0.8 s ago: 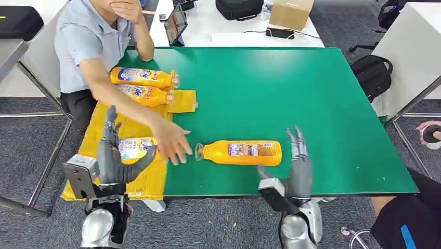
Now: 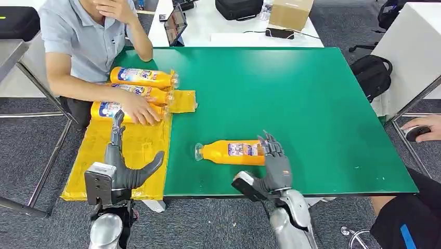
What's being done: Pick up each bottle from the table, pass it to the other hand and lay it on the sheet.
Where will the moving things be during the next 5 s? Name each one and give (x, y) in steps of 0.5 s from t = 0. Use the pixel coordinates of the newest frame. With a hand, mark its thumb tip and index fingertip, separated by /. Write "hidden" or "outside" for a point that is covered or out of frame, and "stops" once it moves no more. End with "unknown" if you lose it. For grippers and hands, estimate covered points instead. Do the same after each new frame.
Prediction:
orange detergent bottle: (241, 153) (241, 153) (241, 152) (242, 150) (243, 145) (235, 144) (237, 124) (280, 106) (197, 144) (174, 158) (170, 154)
black and white controller: (418, 133) (412, 129) (402, 126) (390, 124) (384, 127) (414, 121) (430, 126) hidden hidden hidden hidden
left robot hand: (162, 153)/(121, 111) (164, 154)/(125, 111) (166, 156)/(128, 113) (167, 158)/(131, 115) (169, 158)/(134, 115) (171, 158)/(137, 114) (170, 155)/(134, 114) (172, 163)/(142, 116) (192, 176)/(171, 123) (195, 178)/(172, 122) (190, 173)/(165, 132)
right robot hand: (244, 173)/(260, 137) (246, 170)/(254, 133) (247, 167)/(256, 131) (247, 165)/(259, 130) (249, 158)/(263, 130) (251, 155)/(258, 133) (250, 147)/(260, 120) (273, 134)/(301, 112) (213, 165)/(221, 128) (196, 177)/(189, 137) (190, 180)/(186, 143)
human hand on the left: (158, 101)/(161, 119) (110, 146)/(105, 159) (101, 155)/(94, 167) (101, 155)/(93, 166) (101, 154)/(93, 166) (99, 155)/(92, 166) (99, 154)/(92, 166) (98, 152)/(93, 164) (97, 151)/(93, 163) (81, 142)/(79, 154) (79, 107)/(78, 118)
human hand on the right: (110, 1)/(94, 1) (110, 1)/(95, 1) (110, 1)/(95, 1) (109, 2)/(94, 2) (110, 3)/(95, 3) (109, 3)/(93, 4) (109, 2)/(94, 2) (106, 1)/(92, 1) (104, 1)/(91, 1) (104, 1)/(90, 1) (88, 9)/(82, 6)
second person's right hand: (417, 139)/(402, 128) (409, 135)/(398, 124) (398, 133)/(389, 122) (385, 130)/(379, 121) (379, 132)/(373, 123) (418, 119)/(401, 122) (427, 120)/(417, 129) (428, 168)/(425, 164) (436, 201)/(432, 191) (439, 207)/(435, 198) (437, 209)/(433, 199)

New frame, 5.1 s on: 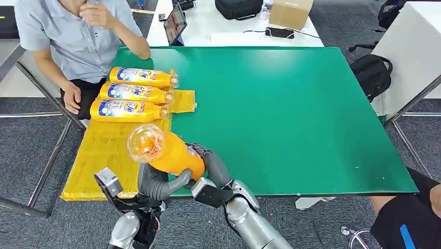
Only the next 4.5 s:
orange detergent bottle: (169, 153) (175, 151) (169, 142) (146, 121) (124, 102) (127, 123) (134, 146) stops
black and white controller: hidden hidden (434, 189) (431, 177) (431, 176) (432, 175) (431, 174) (428, 173) (429, 174) hidden
left robot hand: (189, 172)/(164, 135) (196, 167)/(161, 138) (187, 158)/(152, 133) (161, 136)/(128, 116) (136, 117)/(109, 94) (137, 127)/(126, 109) (139, 155)/(144, 131) (142, 159)/(147, 124) (148, 148)/(135, 111) (140, 129)/(103, 88)
right robot hand: (189, 181)/(186, 144) (183, 187)/(191, 132) (182, 185)/(191, 136) (194, 175)/(198, 133) (204, 164)/(210, 123) (205, 163)/(209, 123) (208, 159)/(210, 121) (205, 158)/(205, 121) (204, 160)/(206, 120) (205, 160)/(222, 114)
human hand on the left: (79, 99)/(79, 109) (90, 98)/(89, 111) (102, 94)/(99, 107) (106, 92)/(105, 102) (107, 91)/(107, 102) (107, 92)/(106, 102) (107, 92)/(106, 102) (107, 92)/(105, 102) (111, 78)/(110, 86) (135, 32)/(139, 29)
human hand on the right: (84, 10)/(80, 7) (116, 48)/(120, 56) (144, 50)/(150, 57) (146, 52)/(151, 59) (142, 54)/(148, 62) stops
second person's right hand: (437, 209)/(432, 199) (430, 211)/(420, 199) (420, 193)/(413, 184) (418, 182)/(412, 175) (419, 183)/(413, 175) (420, 181)/(415, 174) (419, 180)/(413, 174) (416, 179)/(412, 172) (422, 179)/(415, 171) (438, 176)/(426, 160)
second person's left hand: outside outside outside outside outside outside (421, 234)/(417, 243) (427, 220)/(418, 233) outside outside

